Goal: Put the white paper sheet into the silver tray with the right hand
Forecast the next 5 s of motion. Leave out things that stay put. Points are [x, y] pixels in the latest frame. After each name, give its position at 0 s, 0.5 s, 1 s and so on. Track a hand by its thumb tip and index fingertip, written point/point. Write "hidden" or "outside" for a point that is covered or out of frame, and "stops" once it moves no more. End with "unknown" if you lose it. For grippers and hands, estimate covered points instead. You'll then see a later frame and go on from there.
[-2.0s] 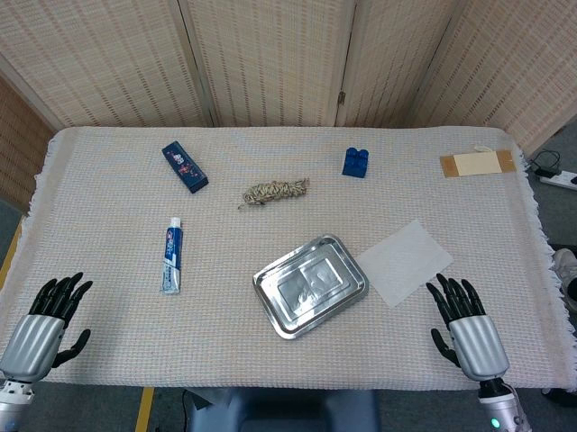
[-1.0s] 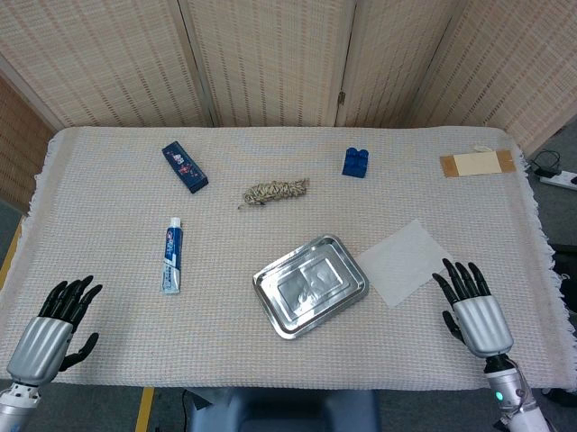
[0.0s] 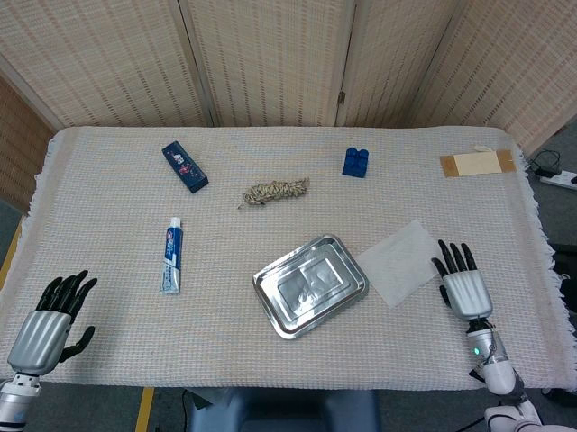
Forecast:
white paper sheet: [404, 263] [404, 263] [402, 262] [403, 257] [403, 257] [400, 257] [399, 252] [374, 232] [308, 268] [304, 280] [313, 287]
right robot hand: [442, 286]/[433, 259] [427, 278]/[419, 253] [418, 260]/[417, 238] [422, 254]/[422, 235] [421, 255]/[421, 237] [417, 256]/[416, 238] [416, 251]/[413, 232] [398, 238]/[394, 216] [334, 264]/[329, 246] [321, 279]/[319, 261] [329, 287]/[329, 269]

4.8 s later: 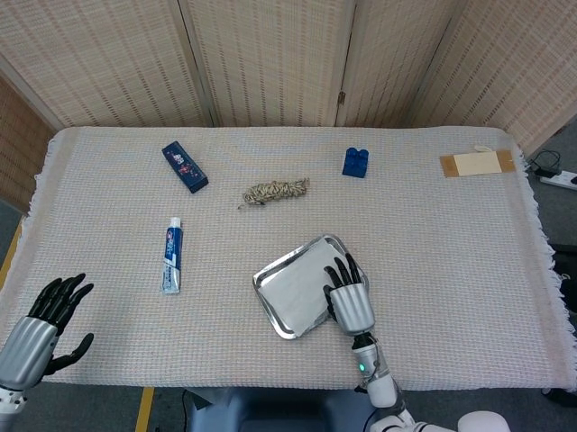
right robot hand: [326, 287]/[325, 268] [334, 287]/[334, 269] [329, 289]/[326, 258] [332, 299]/[318, 265] [332, 299]/[316, 258] [331, 300]/[317, 259] [329, 305]/[315, 263] [333, 317]/[314, 271] [340, 330]/[315, 286] [344, 342]/[319, 309] [340, 342]/[316, 311]

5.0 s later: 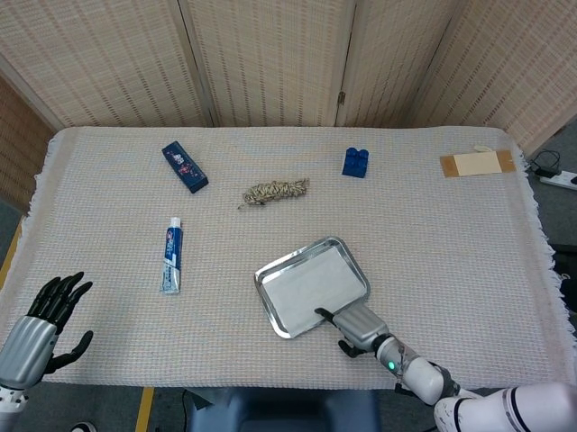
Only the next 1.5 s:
right robot hand: [340, 342]/[316, 311] [337, 339]/[313, 307] [345, 332]/[323, 297] [386, 315]/[370, 273]

